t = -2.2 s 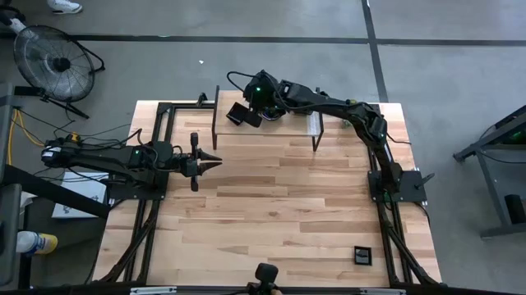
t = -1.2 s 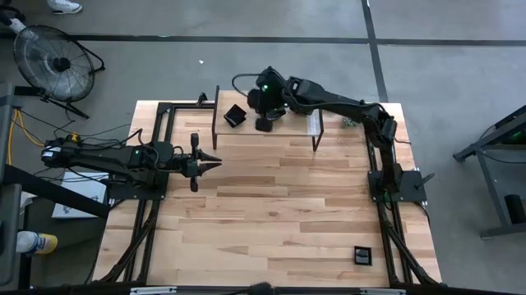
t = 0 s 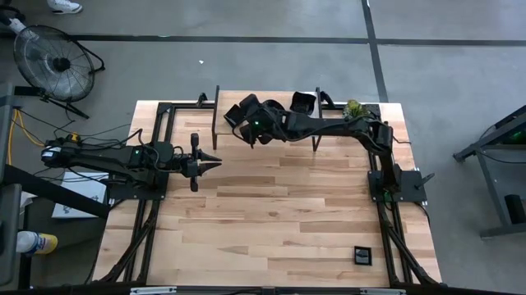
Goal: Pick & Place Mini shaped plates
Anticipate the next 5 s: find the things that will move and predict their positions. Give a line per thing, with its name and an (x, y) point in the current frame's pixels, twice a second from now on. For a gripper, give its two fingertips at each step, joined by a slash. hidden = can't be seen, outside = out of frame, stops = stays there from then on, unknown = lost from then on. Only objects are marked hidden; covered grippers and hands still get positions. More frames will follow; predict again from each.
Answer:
robot's right gripper: (248, 117)/(246, 112) (247, 116)/(244, 111) (246, 115)/(244, 112) (245, 114)/(245, 113) (245, 113)/(245, 113) (244, 116)/(244, 116) (245, 118)/(245, 118) (245, 119)/(244, 116) (261, 120)/(261, 112) (298, 162)/(298, 155) (325, 205)/(324, 197)

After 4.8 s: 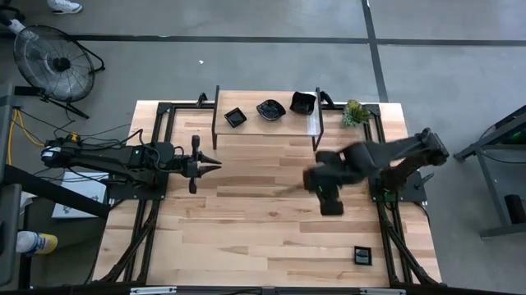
robot's left gripper: (222, 163)/(221, 166) (223, 167)/(222, 170) (228, 171)/(227, 174) (231, 174)/(230, 176) stops
robot's right gripper: (317, 190)/(316, 183) (340, 229)/(340, 222) (356, 246)/(356, 239) (360, 252)/(361, 246) (361, 251)/(362, 245) (361, 250)/(362, 245) (360, 252)/(361, 246) (360, 253)/(360, 248) (360, 252)/(360, 252) (359, 253)/(359, 251) (358, 256)/(359, 250)

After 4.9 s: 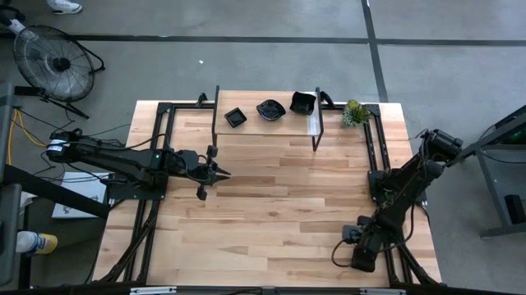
small black square plate: hidden hidden hidden hidden (358, 259) (353, 259) (334, 253) (305, 226) (284, 192) (273, 175) (269, 170)
robot's left gripper: (231, 174)/(230, 177) (231, 174)/(230, 177) (231, 174)/(230, 177) (231, 174)/(230, 177) (231, 174)/(230, 177) (231, 174)/(230, 177) (231, 174)/(230, 177) (231, 177)/(231, 179) (235, 174)/(234, 177) (246, 172)/(246, 175) (253, 171)/(253, 174)
robot's right gripper: (358, 256)/(358, 250) (358, 256)/(359, 251) (357, 256)/(358, 250) (359, 257)/(359, 253) (360, 256)/(360, 256) (358, 254)/(358, 254) (339, 249)/(339, 249) (310, 227)/(310, 227) (292, 188)/(292, 188) (280, 175)/(280, 175) (277, 171)/(277, 171)

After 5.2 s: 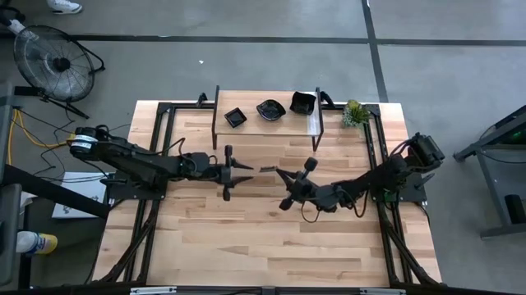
small black square plate: (268, 170) (264, 172) (261, 172) (260, 171) (259, 171) (259, 171) (259, 171) (259, 171) (258, 170) (258, 170) (254, 163)
robot's left gripper: (253, 170)/(253, 177) (250, 179)/(248, 180) (250, 174)/(244, 169) (252, 176)/(247, 170) (253, 177)/(248, 171) (253, 173)/(248, 167) (252, 174)/(252, 174) stops
robot's right gripper: (277, 170)/(277, 170) (274, 168)/(274, 168) (268, 170)/(268, 170) (266, 169)/(266, 169) (266, 169)/(266, 169) (266, 169)/(266, 169) (266, 169)/(266, 169) (265, 170)/(265, 170) (265, 170)/(265, 170) (262, 175)/(265, 169) (272, 163)/(277, 155)

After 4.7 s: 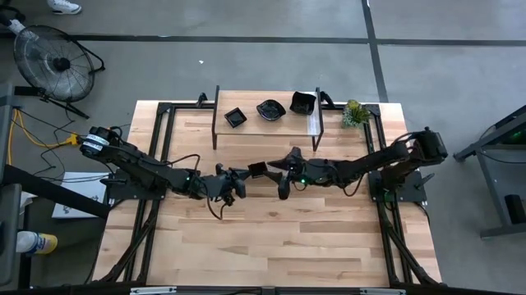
small black square plate: (258, 170) (251, 158) (245, 145) (239, 126) (232, 114) stops
robot's left gripper: (252, 172)/(252, 172) (250, 167)/(250, 167) (239, 151)/(239, 151) (233, 130)/(233, 130) (227, 118)/(227, 118) stops
robot's right gripper: (263, 173)/(266, 165) (278, 164)/(282, 154) (280, 169)/(284, 159) (280, 170)/(284, 160) stops

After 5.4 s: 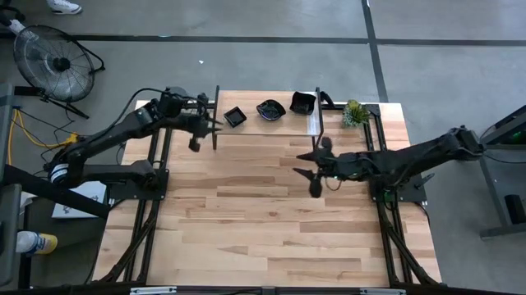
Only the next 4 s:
robot's left gripper: (223, 122)/(222, 126) (221, 162)/(221, 167) (208, 171)/(208, 176) (206, 178)/(206, 183) (210, 166)/(210, 170) stops
robot's right gripper: (290, 170)/(293, 159) (312, 172)/(314, 163) (324, 169)/(325, 160) (330, 169)/(332, 160) (330, 170)/(331, 161) (328, 166)/(331, 157) (329, 165)/(331, 156) (329, 164)/(331, 156) (329, 170)/(329, 163)

